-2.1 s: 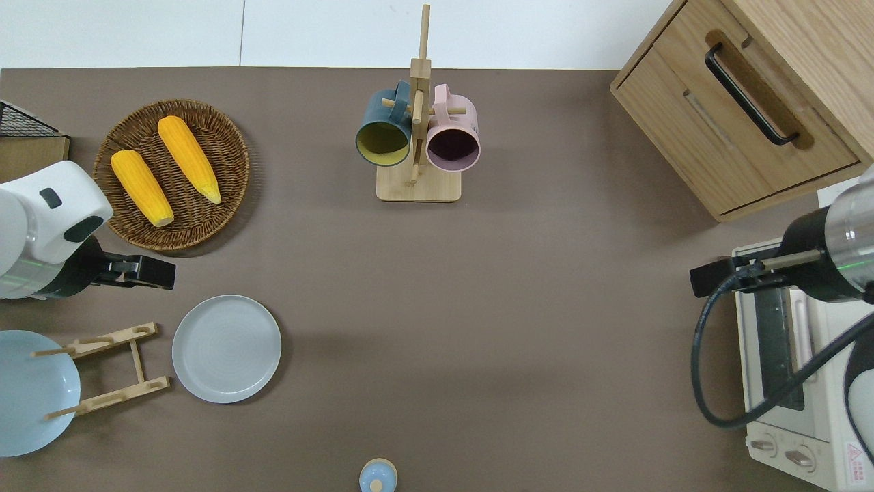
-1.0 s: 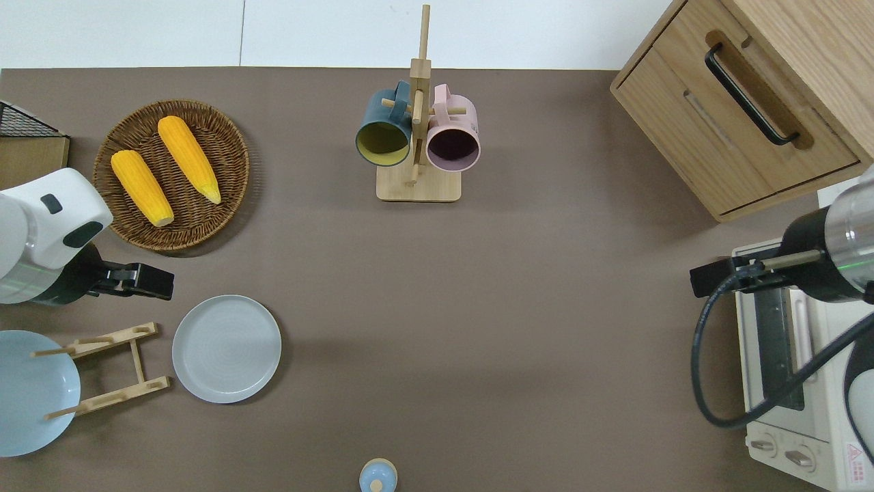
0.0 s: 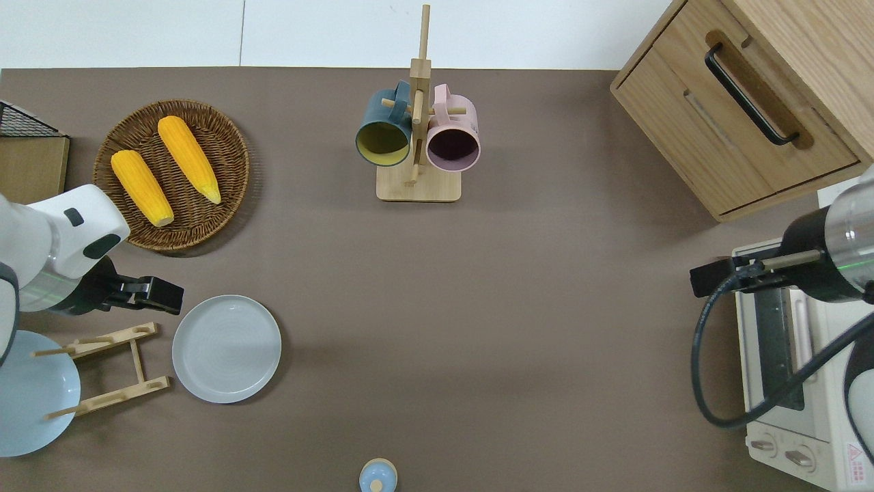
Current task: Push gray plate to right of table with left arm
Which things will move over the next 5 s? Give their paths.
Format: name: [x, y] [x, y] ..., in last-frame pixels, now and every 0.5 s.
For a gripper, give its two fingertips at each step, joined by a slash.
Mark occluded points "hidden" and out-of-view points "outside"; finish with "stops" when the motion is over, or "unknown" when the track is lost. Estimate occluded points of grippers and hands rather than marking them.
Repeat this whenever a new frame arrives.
gray plate: [227, 348] [227, 348] [227, 348] [227, 348] [227, 348] [227, 348] [227, 348] [228, 349] [232, 351] [255, 350] [290, 347]
robot's left gripper: [177, 310]/[113, 307] [190, 321]/[130, 317] [206, 336]/[150, 333] [200, 343]/[148, 338] [196, 351]/[145, 345] [204, 358]/[155, 353] [208, 359]/[160, 353] [206, 358]/[176, 354] [192, 353]/[188, 352] [197, 351]/[195, 351] [247, 349]/[244, 349]

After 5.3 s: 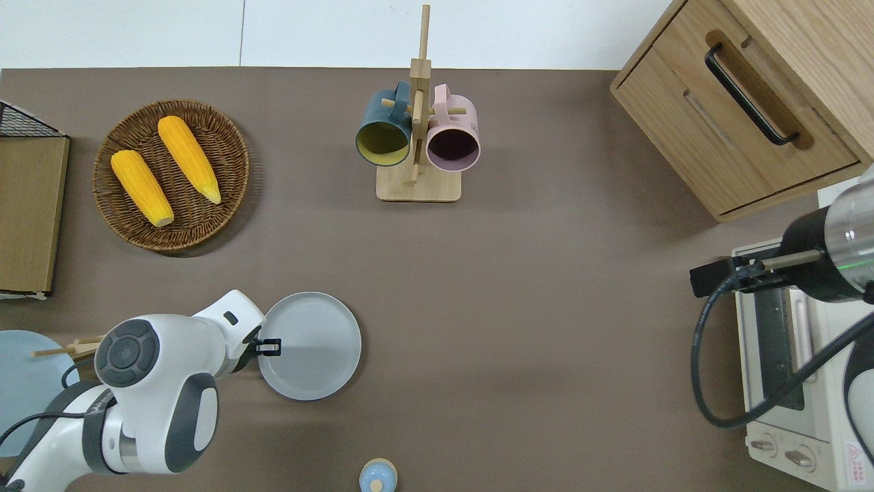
gray plate: [309, 346] [369, 347] [429, 347] [486, 346] [526, 344] [557, 344] [576, 343] [586, 340] stops
robot's left gripper: [266, 350]/[264, 350] [318, 356]/[315, 356] [387, 359]/[384, 360] [446, 361]/[443, 362] [488, 358]/[485, 358] [513, 357]/[510, 358] [533, 353]/[531, 354] [540, 350]/[537, 351] [540, 329]/[517, 334] [527, 300]/[479, 316] [420, 256]/[364, 274]

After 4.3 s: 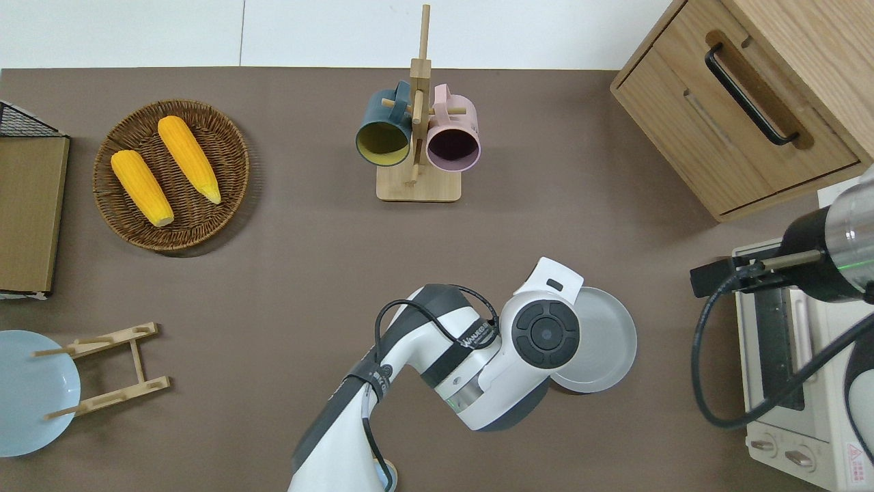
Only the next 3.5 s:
robot's left gripper: [543, 312]/[500, 325] [476, 276]/[425, 292] [336, 252]/[272, 269] [217, 273]/[143, 285] [125, 292]/[50, 299] [136, 312]/[63, 317] [147, 318]/[77, 324] [149, 321]/[79, 324]

